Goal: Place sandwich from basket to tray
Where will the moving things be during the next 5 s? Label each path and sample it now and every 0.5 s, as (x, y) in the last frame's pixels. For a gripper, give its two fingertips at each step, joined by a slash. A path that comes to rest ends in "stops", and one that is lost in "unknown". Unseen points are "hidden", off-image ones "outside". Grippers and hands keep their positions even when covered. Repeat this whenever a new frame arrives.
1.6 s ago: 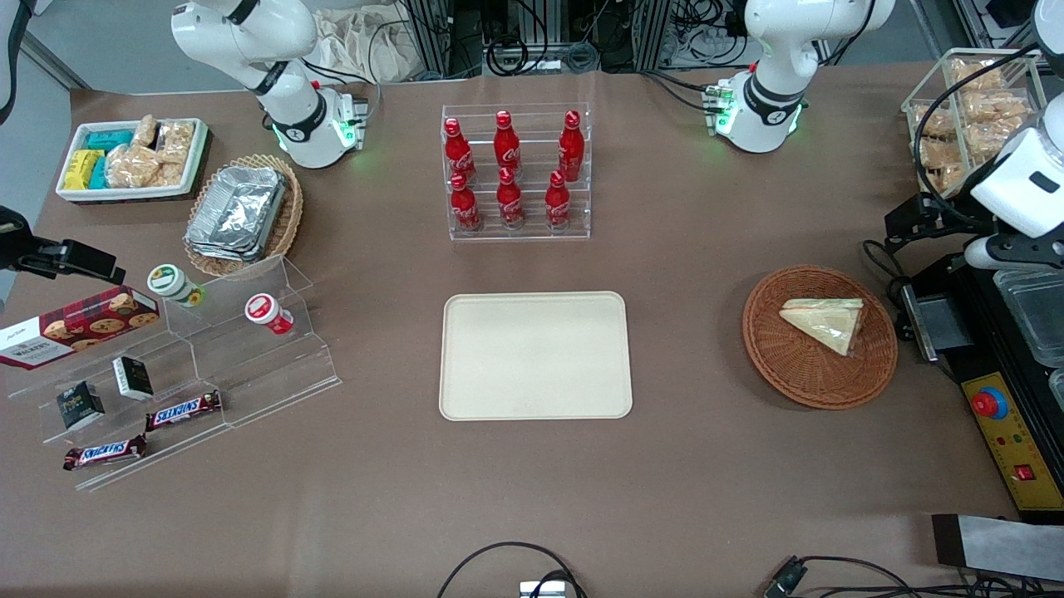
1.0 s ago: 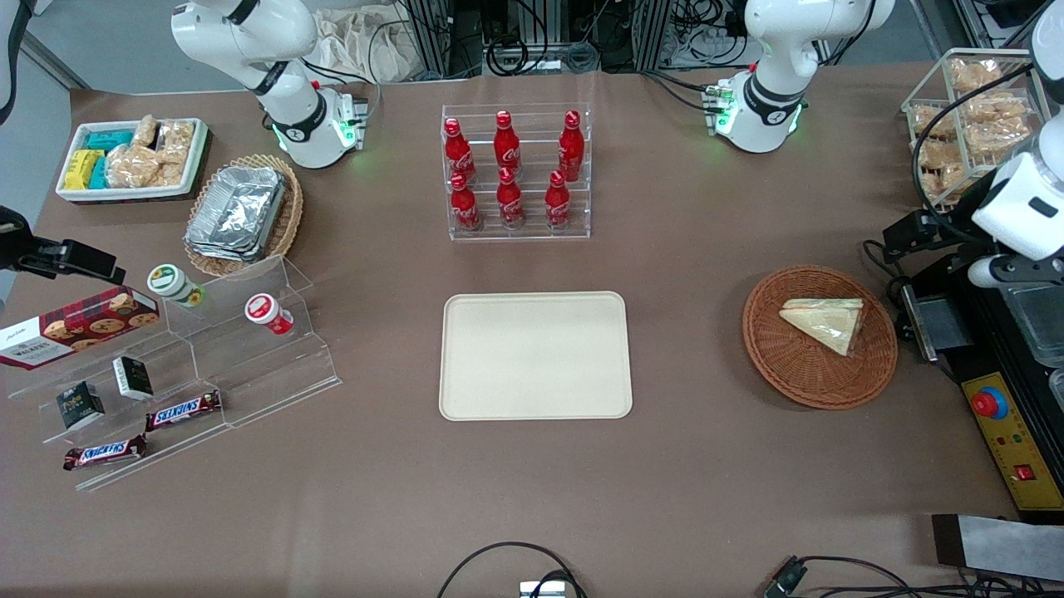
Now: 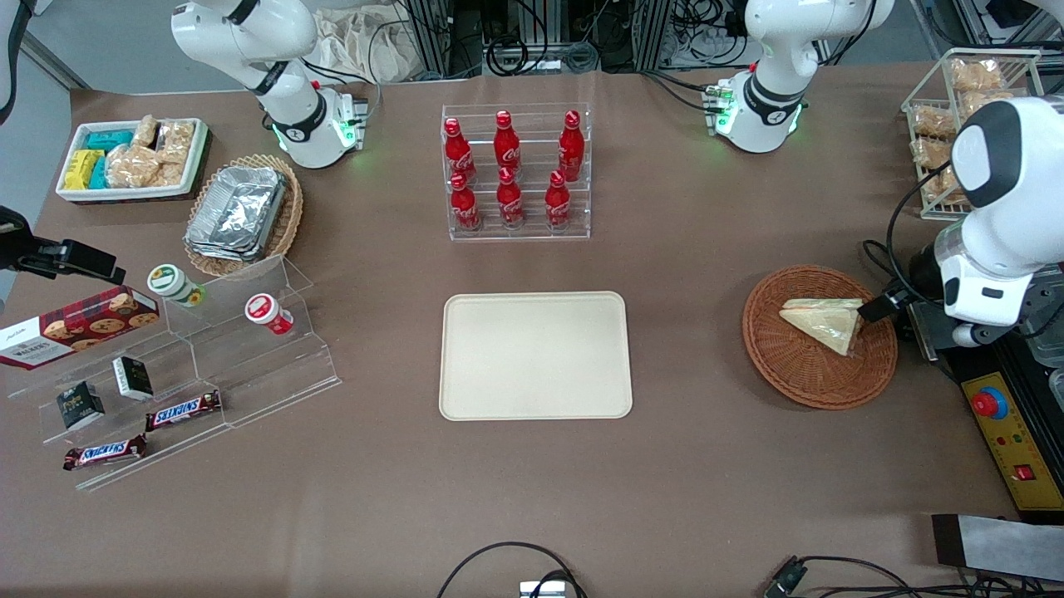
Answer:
wrapped triangular sandwich: (826, 322) (826, 322) (826, 322) (826, 322) (826, 322) (826, 322) (826, 322) (826, 321) (826, 320) (833, 311) (844, 297)
gripper: (863, 314)/(906, 286) (873, 313)/(904, 280) (868, 320)/(891, 285) (852, 323)/(872, 289) (844, 328)/(863, 295) (840, 331)/(858, 299) (838, 333)/(854, 302) (838, 330)/(847, 313) (839, 330)/(847, 315) (845, 316)/(857, 304) (852, 298)/(872, 292)

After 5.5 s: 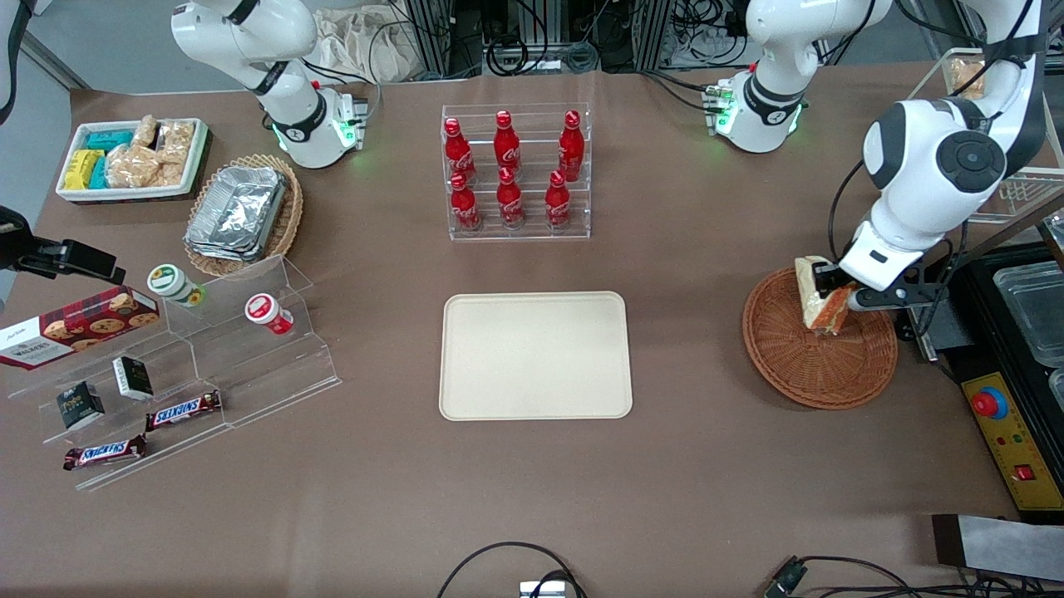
wrapped triangular sandwich: (821, 297) (775, 303) (713, 312) (664, 325) (625, 338) (609, 342) hidden hidden hidden hidden hidden
gripper: (822, 294)/(844, 292) (771, 292)/(796, 292) (713, 299)/(737, 299) (656, 313)/(679, 312) (612, 331)/(635, 332) (600, 344)/(621, 344) (589, 351)/(610, 350) (587, 351)/(607, 351) (579, 351)/(611, 349) (579, 356)/(616, 353) (590, 368)/(628, 363)

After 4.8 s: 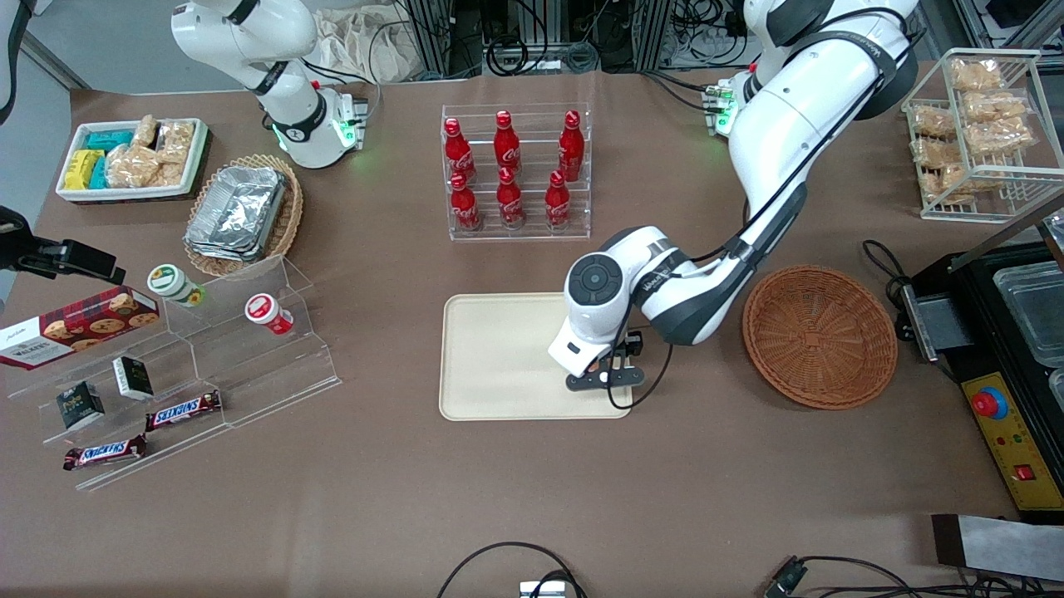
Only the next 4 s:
gripper: (583, 362)/(620, 358) (606, 377)/(644, 370) (657, 388)/(699, 375) (712, 399)/(757, 379) (761, 389)/(810, 371) (813, 366)/(866, 354) (891, 316)/(950, 308) (914, 256)/(989, 252) (912, 227)/(986, 224)

